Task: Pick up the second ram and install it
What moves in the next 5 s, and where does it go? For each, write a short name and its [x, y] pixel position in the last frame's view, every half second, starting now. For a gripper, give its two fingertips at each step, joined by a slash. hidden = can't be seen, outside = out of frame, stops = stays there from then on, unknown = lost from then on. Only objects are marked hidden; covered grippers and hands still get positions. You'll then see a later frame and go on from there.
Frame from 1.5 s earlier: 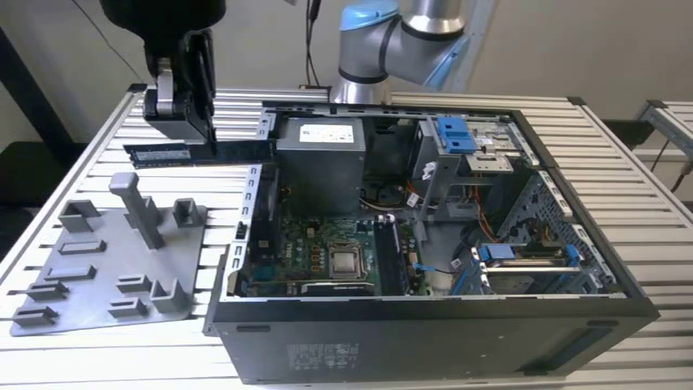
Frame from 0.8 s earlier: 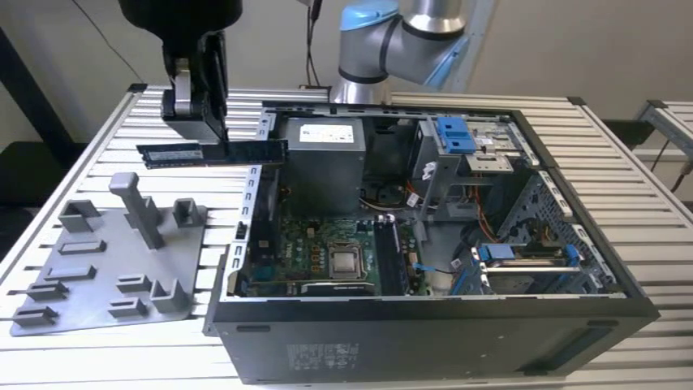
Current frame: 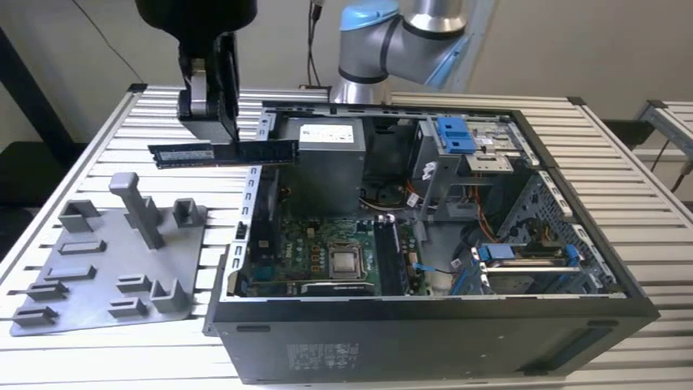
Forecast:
RAM stick with white label: [225, 154] [233, 154] [240, 154] [248, 154] [252, 154] [257, 154] [264, 155] [272, 155] [281, 155] [290, 155] [299, 155]
gripper: [228, 154]/[227, 157] [237, 154]/[237, 157] [245, 154]/[245, 157] [251, 153]/[250, 156] [254, 153]/[254, 156] [259, 153]/[259, 156] [266, 153]/[266, 156] [275, 153]/[275, 156] [285, 153]/[286, 156] [294, 153]/[295, 156] [302, 153]/[302, 156]

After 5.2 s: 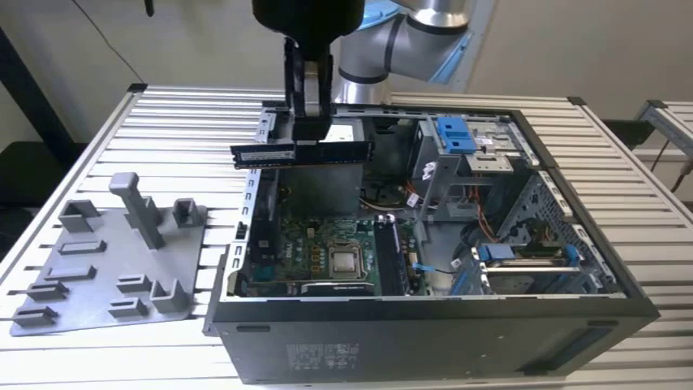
RAM stick with white label: [302, 155] [311, 155] [320, 155] [329, 155] [341, 155] [350, 155] [357, 155] [365, 155] [369, 155] [373, 155] [377, 155]
gripper: [305, 153]/[305, 156] [312, 153]/[313, 156] [321, 153]/[322, 156] [332, 153]/[332, 156] [343, 153]/[343, 156] [351, 153]/[352, 156] [359, 153]/[360, 156] [366, 153]/[367, 156] [372, 153]/[373, 156] [374, 153]/[375, 156] [378, 153]/[379, 156]

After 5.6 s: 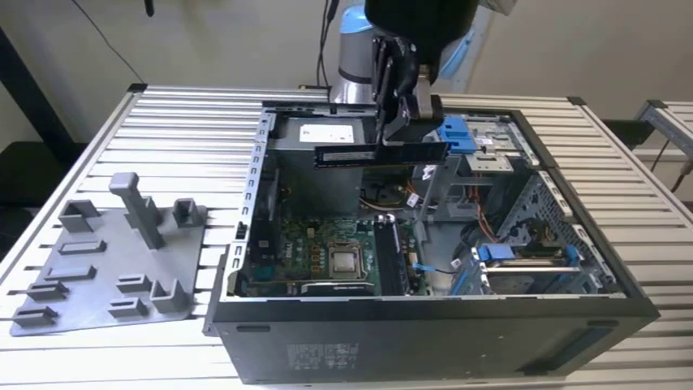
RAM stick with white label: [381, 155] [386, 155] [389, 155] [392, 155] [396, 156] [402, 156] [408, 156] stops
gripper: [382, 153]/[383, 156] [386, 153]/[387, 156] [390, 153]/[391, 156] [393, 153]/[394, 156] [397, 153]/[398, 156] [403, 153]/[404, 156] [409, 153]/[410, 156] stops

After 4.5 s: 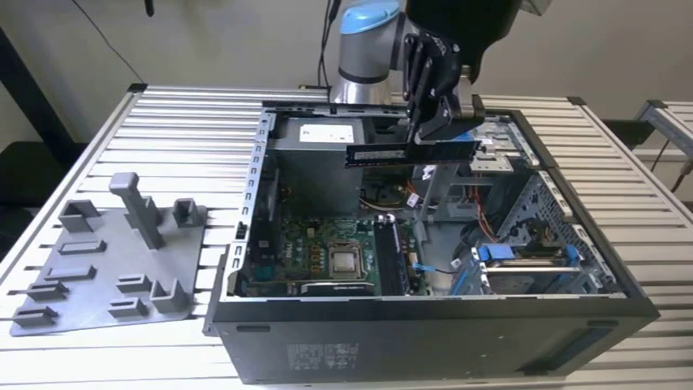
RAM stick with white label: [412, 155] [411, 152] [409, 148] [407, 143] [404, 138] [402, 132] [400, 127] stops
gripper: [412, 152]/[413, 154] [410, 148]/[411, 151] [409, 147]/[410, 149] [406, 140]/[407, 142] [404, 134]/[405, 136] [402, 128]/[403, 130] [400, 122]/[401, 125] stops

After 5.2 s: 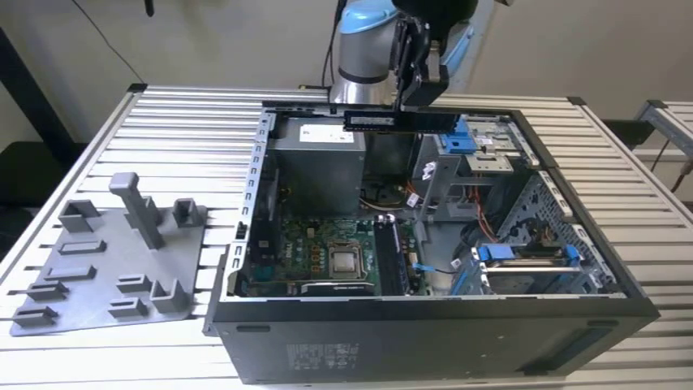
RAM stick with white label: [401, 122] [401, 125] [402, 128] [403, 131] [404, 134] [406, 136] [409, 138] stops
gripper: [401, 120]/[401, 122] [401, 124]/[402, 126] [402, 129]/[402, 132] [402, 131]/[402, 133] [403, 132]/[403, 135] [405, 134]/[406, 137] [409, 137]/[410, 139] stops

